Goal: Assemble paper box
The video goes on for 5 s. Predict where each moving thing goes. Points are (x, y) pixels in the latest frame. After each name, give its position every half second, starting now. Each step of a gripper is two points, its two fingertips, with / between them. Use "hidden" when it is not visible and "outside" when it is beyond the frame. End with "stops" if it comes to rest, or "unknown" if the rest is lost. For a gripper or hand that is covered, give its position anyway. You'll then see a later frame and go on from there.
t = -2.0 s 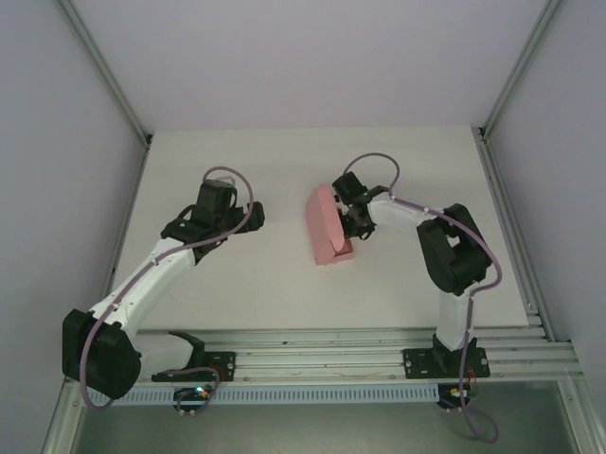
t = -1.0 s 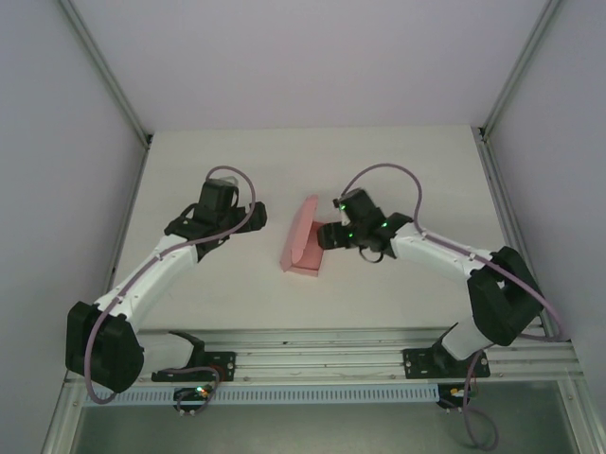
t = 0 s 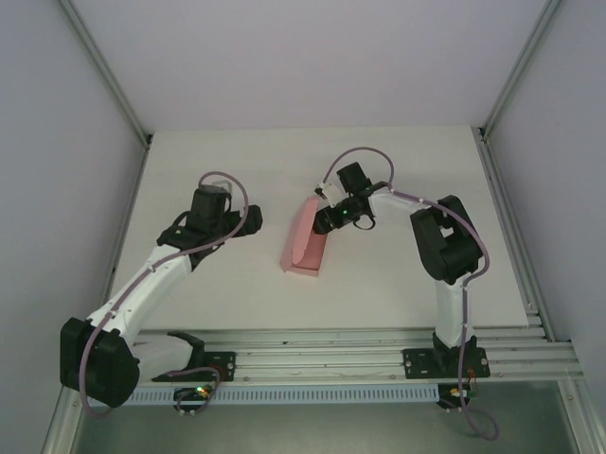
pink paper box: (305, 240) (299, 233) (306, 237) (312, 242) (315, 244) (314, 243) (311, 242) (309, 239) (312, 231) (314, 223) (321, 215)
robot's left gripper: (220, 214)/(253, 210) (221, 215)/(254, 211) (225, 217)/(258, 213) (239, 212)/(270, 218) (258, 224)/(287, 241) (270, 218)/(292, 235) (278, 218)/(282, 222) (281, 215)/(282, 215) (281, 215)/(282, 215) (288, 210)/(288, 210) (296, 197)/(297, 197)
robot's right gripper: (312, 224)/(325, 217) (325, 227)/(328, 226) (338, 246)/(343, 245) (334, 232)/(358, 228) (342, 244)/(363, 219) (338, 218)/(353, 196) (334, 223)/(343, 198) (337, 229)/(345, 206) (341, 215)/(341, 215) (343, 205)/(343, 205) (347, 196)/(347, 195)

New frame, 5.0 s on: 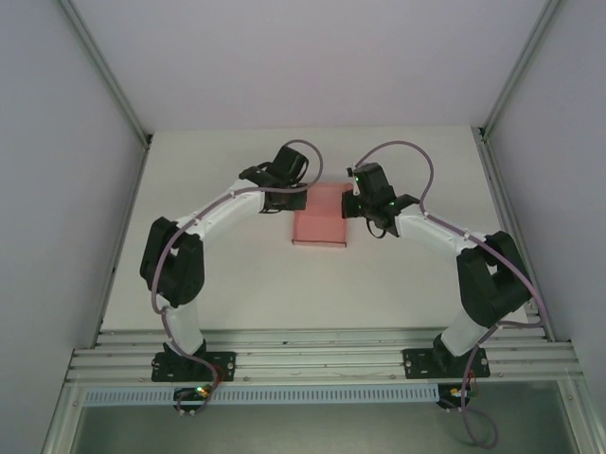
pink paper box: (321, 215) (321, 217) (322, 218) (327, 218) (327, 228) (324, 238) (321, 248) (320, 253) (322, 251) (326, 247) (327, 246)
robot's left gripper: (296, 197)/(297, 197) (300, 197)/(300, 197) (301, 201)/(301, 201) (302, 203)/(303, 203) (304, 219)/(306, 219) (297, 220)/(317, 223) (282, 215)/(317, 219) (271, 239)/(301, 230) (284, 248)/(307, 239) (289, 252)/(309, 244) (297, 244)/(311, 240)
robot's right gripper: (347, 195)/(347, 195) (346, 201)/(346, 201) (347, 195)/(348, 195) (347, 197)/(349, 197) (352, 215)/(353, 215) (349, 222)/(350, 222) (347, 226)/(348, 226) (345, 236)/(348, 236) (345, 248)/(356, 244) (360, 268)/(381, 263) (349, 238)/(382, 232)

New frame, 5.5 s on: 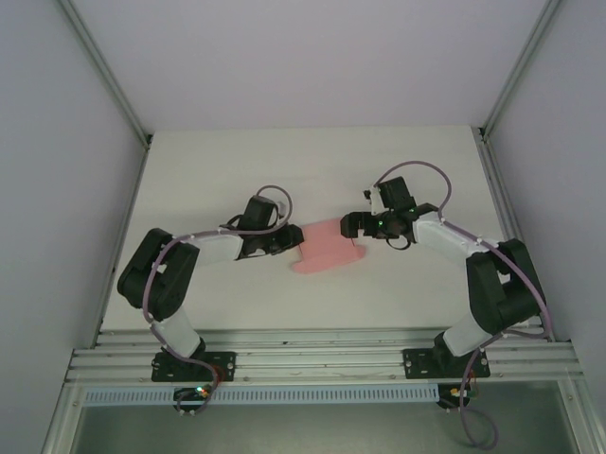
pink paper box: (328, 246) (328, 246) (326, 241) (327, 236) (330, 234) (332, 236) (331, 238) (322, 240) (313, 242) (313, 251) (316, 253)
robot's left gripper: (298, 238)/(304, 236) (299, 237)/(303, 234) (298, 236)/(302, 233) (291, 231)/(308, 222) (309, 217)/(334, 245) (315, 224)/(330, 256) (313, 218)/(327, 245) (316, 226)/(321, 238) (301, 233)/(305, 246) (304, 245)/(307, 258) (307, 241)/(311, 265)
robot's right gripper: (343, 226)/(372, 225) (338, 229)/(361, 234) (337, 228)/(346, 233) (340, 223)/(346, 227) (346, 218)/(354, 227) (348, 222)/(353, 231) (347, 224)/(351, 235) (346, 217)/(353, 240) (380, 199)/(400, 211) (354, 231)/(373, 218) (347, 237)/(362, 221)

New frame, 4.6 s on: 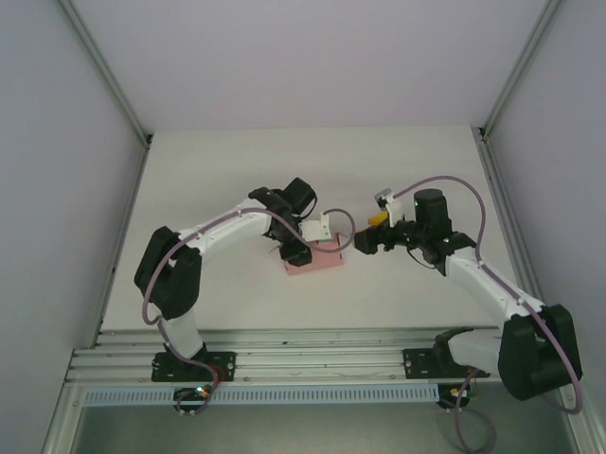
robot's left gripper: (306, 245)/(308, 258) (307, 240)/(311, 264) (300, 240)/(304, 260) (303, 238)/(307, 256) (304, 240)/(307, 253) (306, 240)/(309, 251) (305, 240)/(308, 251) (304, 240)/(307, 253) (303, 233)/(310, 255) (292, 214)/(310, 245) (253, 238)/(279, 255)
robot's right gripper: (351, 232)/(369, 218) (347, 237)/(361, 222) (342, 233)/(348, 226) (344, 232)/(345, 230) (344, 228)/(344, 228) (344, 229)/(344, 229) (343, 228)/(343, 228) (342, 231)/(342, 231) stops

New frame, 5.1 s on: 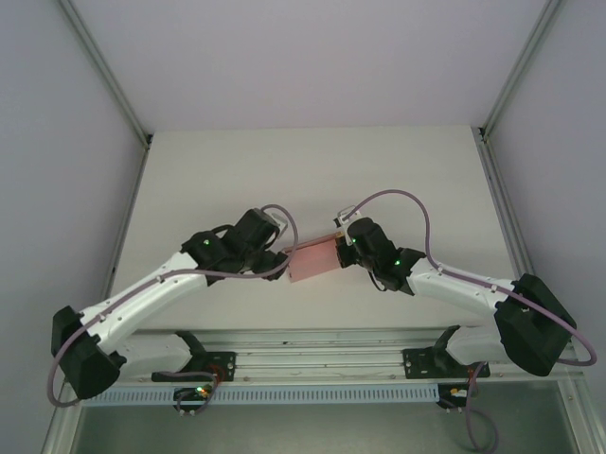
pink paper box: (313, 258) (314, 260) (313, 261) (309, 261) (307, 262) (310, 263) (314, 266) (318, 268) (323, 272) (328, 275) (329, 276)
robot's left gripper: (256, 241)/(281, 256) (273, 248)/(289, 257) (283, 251)/(283, 251) (282, 247)/(282, 247) (282, 246)/(282, 246) (282, 246)/(282, 246) (285, 250)/(285, 250) (293, 257)/(293, 257) (300, 261)/(300, 261) stops
robot's right gripper: (340, 234)/(340, 234) (340, 238)/(340, 238) (340, 239)/(340, 239) (339, 243)/(339, 243) (339, 244)/(339, 244) (339, 244)/(339, 244) (341, 244)/(341, 244) (347, 247)/(347, 247) (347, 263)/(360, 257) (346, 260)/(375, 251) (356, 249)/(381, 249)

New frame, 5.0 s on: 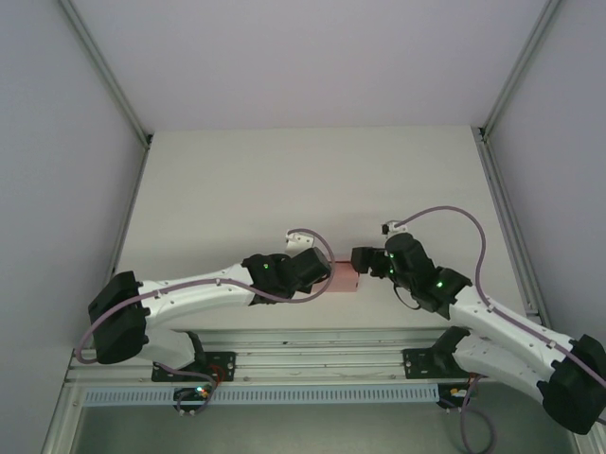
pink paper box: (329, 276) (329, 274) (329, 274) (331, 272) (332, 270) (332, 270) (331, 270) (332, 269) (332, 266) (331, 242) (327, 224)
robot's left gripper: (301, 263)/(301, 263) (296, 266)/(304, 269) (288, 264)/(313, 277) (284, 262)/(306, 264) (306, 262)/(308, 262) (299, 258)/(312, 259) (255, 218)/(288, 215) (206, 231)/(239, 220) (204, 236)/(236, 225) (201, 234)/(233, 223) (192, 235)/(225, 223)
robot's right gripper: (356, 249)/(381, 249) (356, 261)/(378, 263) (356, 263)/(375, 266) (356, 262)/(374, 265) (358, 261)/(366, 262) (358, 261)/(371, 261) (336, 252)/(363, 236) (326, 272)/(330, 238) (331, 274)/(330, 255) (329, 256)/(329, 243) (325, 213)/(324, 201)

